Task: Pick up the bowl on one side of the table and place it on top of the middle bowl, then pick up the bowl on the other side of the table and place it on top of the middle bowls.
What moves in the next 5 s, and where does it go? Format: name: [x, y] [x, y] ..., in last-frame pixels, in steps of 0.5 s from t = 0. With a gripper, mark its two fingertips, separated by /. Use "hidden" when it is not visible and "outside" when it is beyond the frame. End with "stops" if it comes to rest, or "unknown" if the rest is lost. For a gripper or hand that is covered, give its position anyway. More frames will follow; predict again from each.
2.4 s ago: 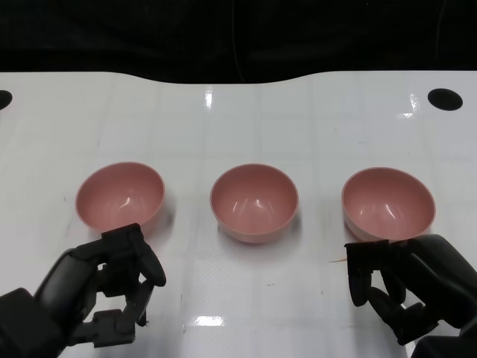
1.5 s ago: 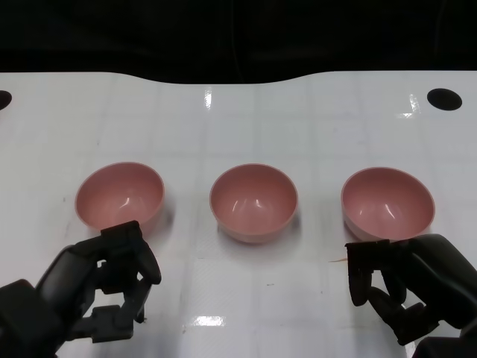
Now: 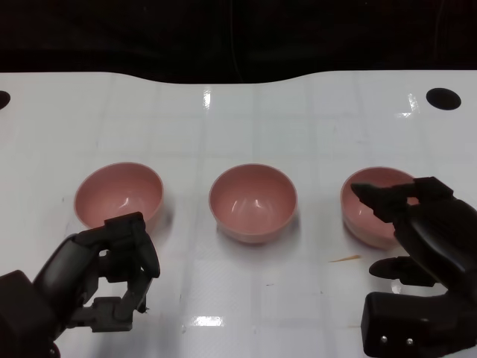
pink bowl: [388, 207] [374, 184] [360, 161] [346, 138] [277, 147] [266, 167] [262, 198] [252, 198] stops
left gripper: [147, 271]/[156, 277] [151, 272]/[159, 277] [155, 272]/[161, 277] [160, 272]/[164, 277] [162, 280]/[165, 285] [165, 279]/[168, 283] [168, 280]/[172, 286] [168, 279]/[174, 285] [168, 278]/[171, 283] [155, 273]/[158, 279] [145, 258]/[155, 253]
right gripper: [369, 270]/[350, 186] [358, 243]/[347, 178] [347, 216]/[344, 170] [336, 189]/[341, 162] [276, 201]/[274, 172] [273, 216]/[264, 186] [271, 239]/[250, 204] [259, 249]/[226, 192] [256, 249]/[219, 169] [292, 262]/[261, 198] [332, 267]/[302, 247]

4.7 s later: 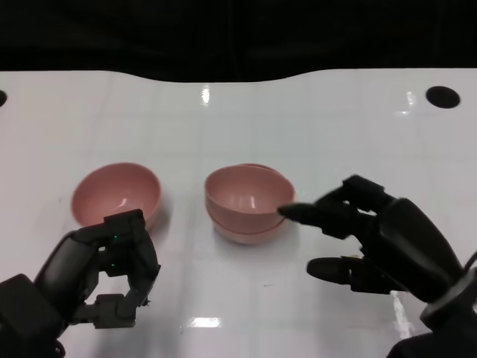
pink bowl: [119, 201] [119, 201] [119, 201] [117, 202] [113, 202] [110, 202] [121, 181] [157, 144] [216, 136] [250, 158] [251, 177]
left gripper: [150, 271]/[153, 277] [142, 249]/[157, 238] [147, 254]/[161, 198] [141, 252]/[153, 192] [132, 251]/[143, 206] [123, 249]/[132, 219] [133, 224]/[139, 192] [163, 195]/[165, 159] [211, 189]/[214, 151] [236, 204]/[246, 167] [230, 217]/[250, 183]
right gripper: [306, 267]/[278, 210] [349, 267]/[317, 271] [364, 272]/[346, 294] [366, 275]/[352, 296] [362, 276]/[349, 297] [359, 278]/[346, 297] [357, 277]/[344, 298] [356, 278]/[344, 298] [357, 280]/[344, 300] stops

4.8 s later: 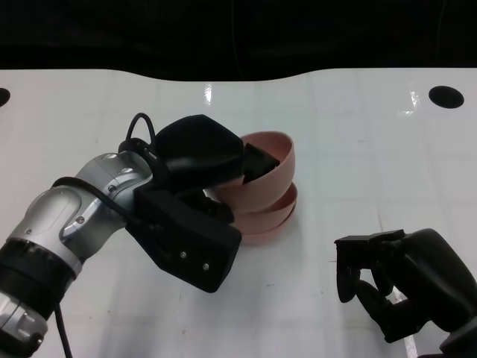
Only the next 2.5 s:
pink bowl: [253, 173] [248, 183] stops
left gripper: [233, 217]/[247, 181] [224, 218]/[255, 186] [221, 225]/[274, 142] [202, 237]/[241, 128] [176, 254]/[198, 183] [159, 261]/[179, 262]

